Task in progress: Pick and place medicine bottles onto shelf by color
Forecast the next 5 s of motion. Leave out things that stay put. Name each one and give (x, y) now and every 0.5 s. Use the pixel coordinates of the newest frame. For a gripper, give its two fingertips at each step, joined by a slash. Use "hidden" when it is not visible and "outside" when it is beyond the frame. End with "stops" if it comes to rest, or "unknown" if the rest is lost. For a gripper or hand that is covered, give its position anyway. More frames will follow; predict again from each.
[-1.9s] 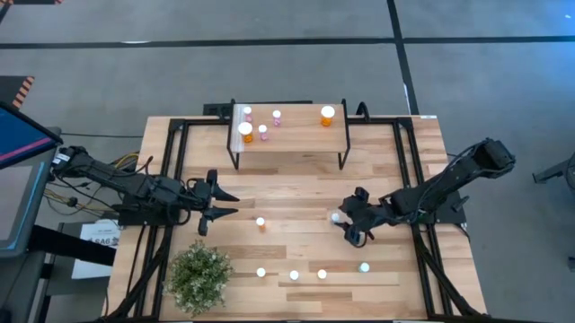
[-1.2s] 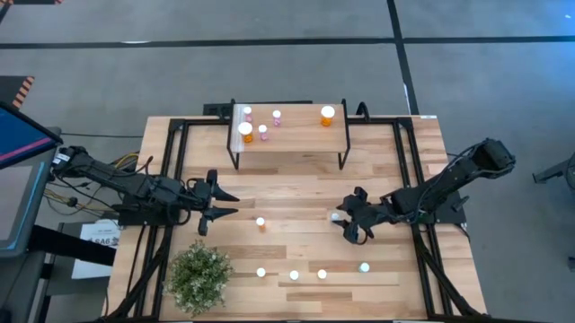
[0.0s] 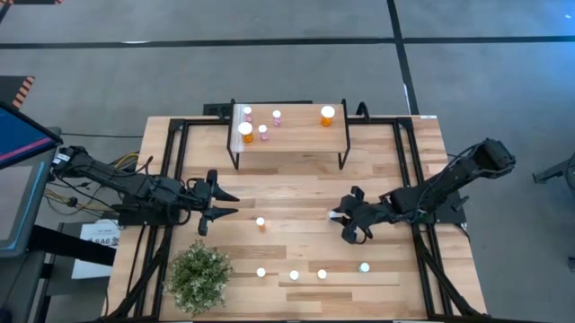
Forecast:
small green pill bottle: (332, 217) (314, 188) (310, 128) (298, 114) stops
robot's left gripper: (239, 201)/(238, 210) (239, 201)/(238, 210) (240, 201)/(238, 209) (240, 201)/(238, 209) (240, 201)/(238, 210) (240, 201)/(238, 210) (240, 201)/(238, 209) (239, 201)/(238, 210) (241, 202)/(240, 211) (248, 210)/(247, 219) (246, 209)/(246, 222)
robot's right gripper: (331, 219)/(333, 212) (313, 189)/(315, 182) (309, 131)/(312, 124) (297, 115)/(301, 108) (294, 116)/(298, 110) (294, 119)/(300, 110) (303, 119)/(310, 109) (318, 149)/(324, 136) (312, 204)/(313, 188) (294, 226)/(294, 210) (286, 222)/(287, 207)

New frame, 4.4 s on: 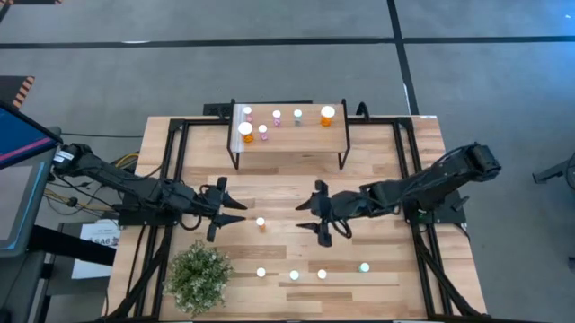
small orange pill bottle: (261, 224) (261, 224) (261, 224) (261, 224) (262, 224) (262, 223) (263, 219) (271, 196) (303, 150) (322, 131) (325, 134)
robot's left gripper: (247, 209)/(246, 218) (246, 208)/(246, 220) (248, 210)/(248, 224) (240, 205)/(238, 221) stops
robot's right gripper: (297, 225)/(297, 209) (286, 223)/(288, 208) (275, 227)/(275, 212) (260, 230)/(261, 215) (260, 229)/(262, 215) (261, 228)/(261, 219) (262, 226)/(262, 219) (272, 200)/(273, 193) (304, 150)/(307, 144) (321, 132)/(324, 128) (323, 134)/(326, 130)

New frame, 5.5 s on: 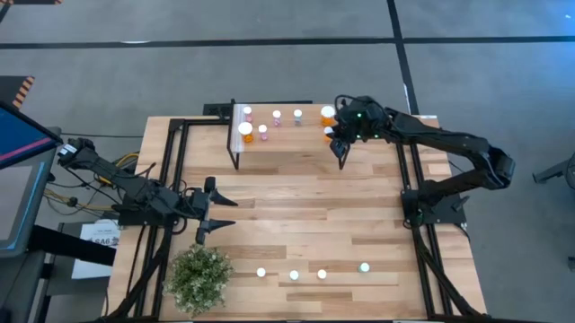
robot's right gripper: (326, 135)/(330, 130) (326, 138)/(332, 131) (330, 138)/(337, 128) (344, 162)/(348, 149) (350, 235)/(349, 217) (363, 267)/(364, 250) (366, 274)/(368, 258) (366, 271)/(367, 259) (363, 267)/(364, 259) (339, 231)/(339, 223) (315, 157)/(317, 148)

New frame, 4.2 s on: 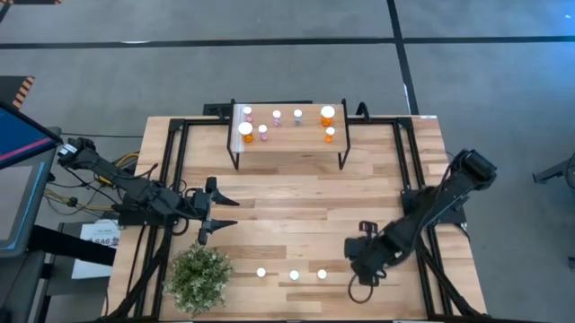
robot's right gripper: (357, 260)/(358, 251) (326, 202)/(327, 193) (310, 140)/(312, 132) (314, 131)/(316, 124) (315, 130)/(318, 123) (315, 131)/(318, 123) (316, 131)/(318, 123) (316, 132)/(319, 125) (314, 138)/(317, 130) (319, 136)/(321, 128) (320, 140)/(325, 126)

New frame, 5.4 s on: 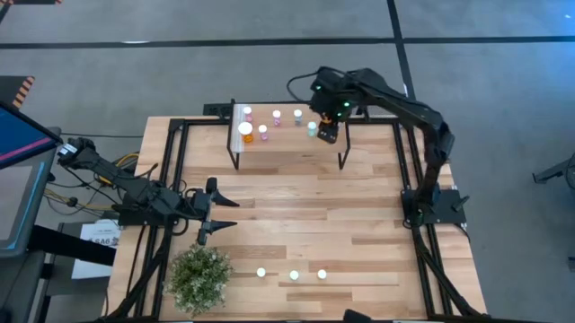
robot's left gripper: (240, 207)/(237, 223) (247, 212)/(244, 228) (258, 227)/(255, 243) (266, 241)/(262, 257) (269, 259)/(264, 275) (267, 263)/(263, 278) (263, 262)/(259, 277) (264, 262)/(260, 277) (264, 265)/(261, 278) (264, 269)/(263, 275) (273, 241)/(270, 247)
robot's right gripper: (324, 133)/(329, 119) (323, 141)/(327, 124) (318, 179)/(318, 159) (320, 214)/(318, 194) (317, 232)/(312, 212) stops

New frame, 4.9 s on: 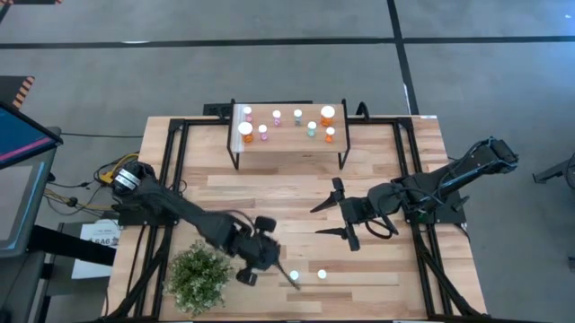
small orange pill bottle: hidden (279, 167) (263, 102) (263, 108) (262, 113) stops
robot's left gripper: (272, 252)/(269, 258) (280, 166)/(279, 173) (262, 99)/(263, 105) (266, 101)/(267, 106) (261, 108)/(262, 113) (262, 113)/(263, 117) (260, 111)/(262, 120) (261, 107)/(263, 116) (257, 94)/(260, 104) (250, 100)/(252, 112) (231, 150)/(230, 163)

